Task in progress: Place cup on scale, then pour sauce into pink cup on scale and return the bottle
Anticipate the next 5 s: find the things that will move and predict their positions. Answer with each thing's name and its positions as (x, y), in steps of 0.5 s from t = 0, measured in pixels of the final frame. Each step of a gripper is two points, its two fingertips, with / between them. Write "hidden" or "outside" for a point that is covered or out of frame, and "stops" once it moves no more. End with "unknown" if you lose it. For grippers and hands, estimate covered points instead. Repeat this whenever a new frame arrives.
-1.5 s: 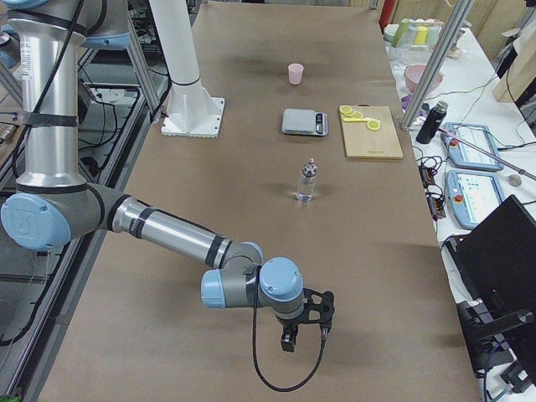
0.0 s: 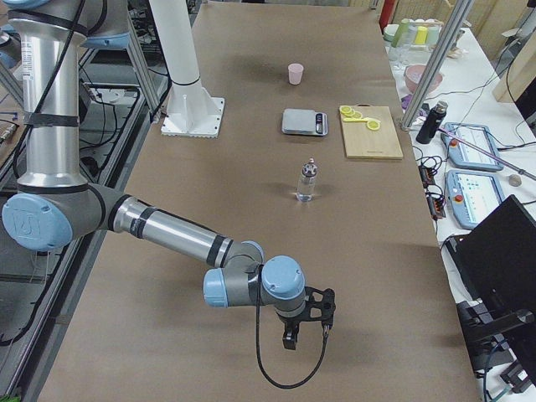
robot's left gripper: outside (306, 1)/(306, 10) (304, 15)/(305, 23) (298, 33)/(298, 41) (297, 48)/(298, 56) (297, 52)/(299, 60) (297, 54)/(298, 62) (294, 59)/(295, 67) (292, 62)/(293, 69) (293, 66)/(294, 72) (293, 68)/(294, 71)
robot's right gripper: (298, 308)/(294, 341) (298, 307)/(295, 340) (299, 307)/(295, 340) (301, 304)/(298, 337) (305, 287)/(311, 318) (295, 261)/(307, 289) (296, 256)/(308, 283) (314, 246)/(328, 272) (322, 240)/(334, 266) (313, 230)/(322, 255) (312, 226)/(327, 249)

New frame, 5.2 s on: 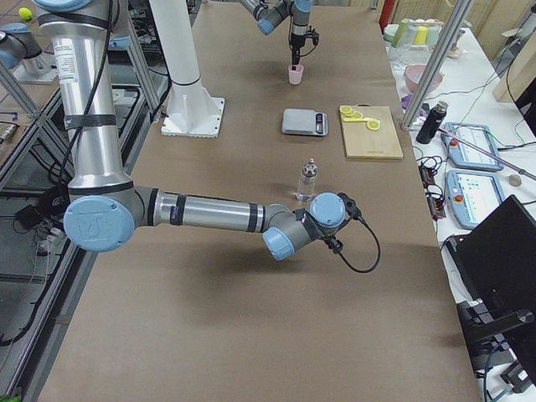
pink cup: (296, 74) (296, 73) (296, 72) (296, 71) (297, 75) (299, 81) (300, 88) (301, 94) (302, 100) (302, 106) (302, 106)
robot's left gripper: (293, 68)/(294, 72) (293, 70)/(293, 71) (294, 69)/(294, 69) (294, 67)/(294, 67) (296, 69)/(296, 69) (298, 76)/(298, 76) (300, 83)/(300, 83) (300, 91)/(300, 91) (301, 97)/(301, 98) stops
robot's right gripper: (314, 225)/(331, 246) (316, 216)/(337, 232) (314, 204)/(336, 217) (306, 193)/(328, 205) (300, 184)/(321, 196) (298, 181)/(319, 193) (300, 179)/(321, 190) (301, 178)/(321, 190) (300, 176)/(319, 188) (298, 173)/(317, 185) (301, 174)/(314, 183)

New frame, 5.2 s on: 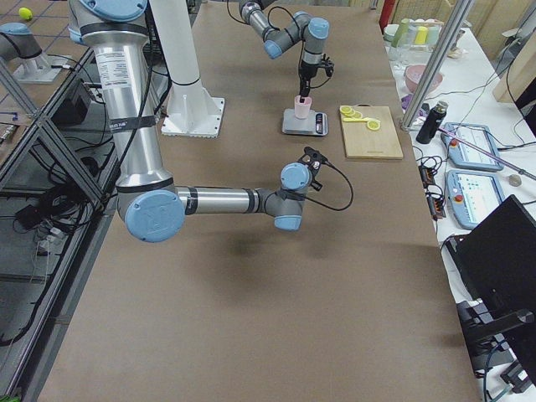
clear glass sauce bottle: hidden hidden hidden (320, 141) (326, 135) (329, 129) (323, 123) (317, 120) (312, 119) (307, 121) (301, 123)
robot's left gripper: (300, 99)/(301, 103) (300, 97)/(301, 103) (302, 92)/(303, 98) (305, 76)/(305, 81) (311, 45)/(312, 50) (313, 21)/(314, 28) (311, 8)/(311, 14) (307, 2)/(306, 8) (303, 0)/(303, 7) outside/(301, 3) outside/(299, 1)
robot's right gripper: (301, 174)/(314, 183) (302, 169)/(315, 178) (309, 158)/(322, 166) (318, 151)/(331, 160) (322, 133)/(335, 142) (326, 125)/(339, 133) (316, 117)/(329, 123) (309, 113)/(323, 118) (308, 114)/(322, 119) (303, 117)/(316, 122) (298, 121)/(310, 125)

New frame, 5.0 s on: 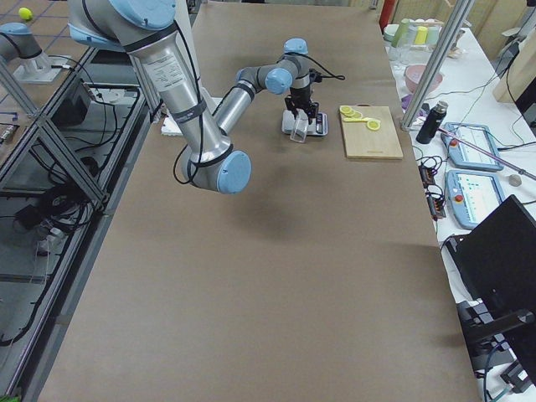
clear glass sauce bottle: (301, 123) (302, 119) (304, 116) (297, 120) (291, 125) (289, 127) (292, 126) (295, 125) (298, 123) (300, 120) (301, 119)
robot's right gripper: (297, 121)/(310, 125) (299, 117)/(312, 120) (300, 116)/(313, 119) (296, 118)/(308, 121) (287, 124)/(299, 127) (284, 129)/(296, 131) (287, 130)/(299, 132) (292, 125)/(304, 127) (295, 123)/(307, 125) (297, 122)/(309, 123) (298, 120)/(310, 121)

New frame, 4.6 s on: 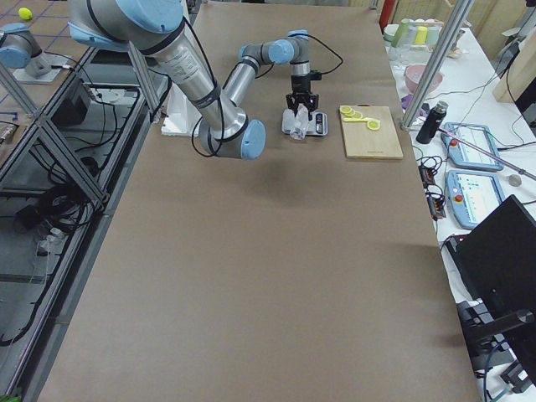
clear glass sauce bottle: (301, 120) (302, 119) (302, 118) (302, 117) (298, 116) (293, 118) (291, 118) (291, 117) stops

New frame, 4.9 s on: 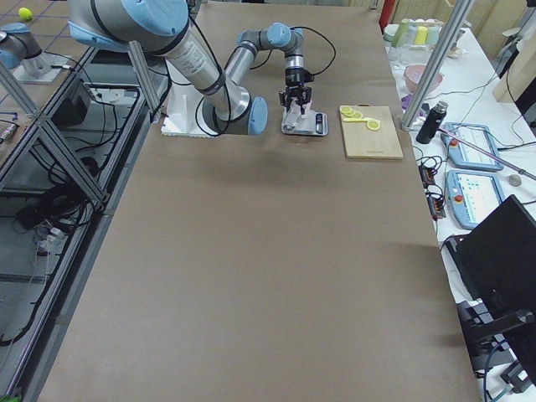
clear glass sauce bottle: (292, 113) (292, 113) (292, 113) (294, 113) (298, 112) (302, 114) (307, 115) (311, 119) (314, 130) (315, 142) (313, 155)
robot's right gripper: (289, 118)/(302, 116) (288, 119)/(301, 117) (288, 118)/(301, 117) (291, 116)/(303, 115) (295, 116)/(308, 114) (299, 116)/(311, 116) (304, 114)/(316, 115) (307, 117)/(320, 119) (309, 125)/(324, 127) (309, 139)/(325, 142) (308, 150)/(324, 153)

